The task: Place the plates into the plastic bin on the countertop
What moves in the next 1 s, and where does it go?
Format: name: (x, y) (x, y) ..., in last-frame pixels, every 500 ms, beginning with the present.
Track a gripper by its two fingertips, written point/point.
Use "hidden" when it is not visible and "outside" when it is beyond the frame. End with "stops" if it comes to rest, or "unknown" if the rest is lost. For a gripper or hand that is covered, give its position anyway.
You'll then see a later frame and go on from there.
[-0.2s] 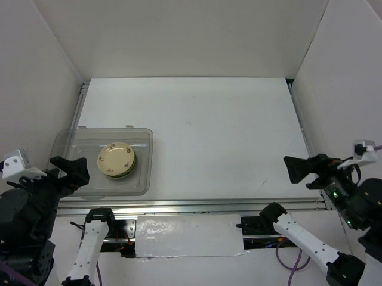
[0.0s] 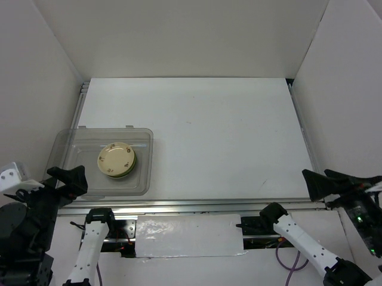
robot's left gripper: (55, 175)/(82, 163) (45, 195)/(68, 176) (51, 193)/(74, 175)
robot's right gripper: (304, 165)/(325, 166) (313, 178)/(334, 179) (308, 177)/(330, 178)

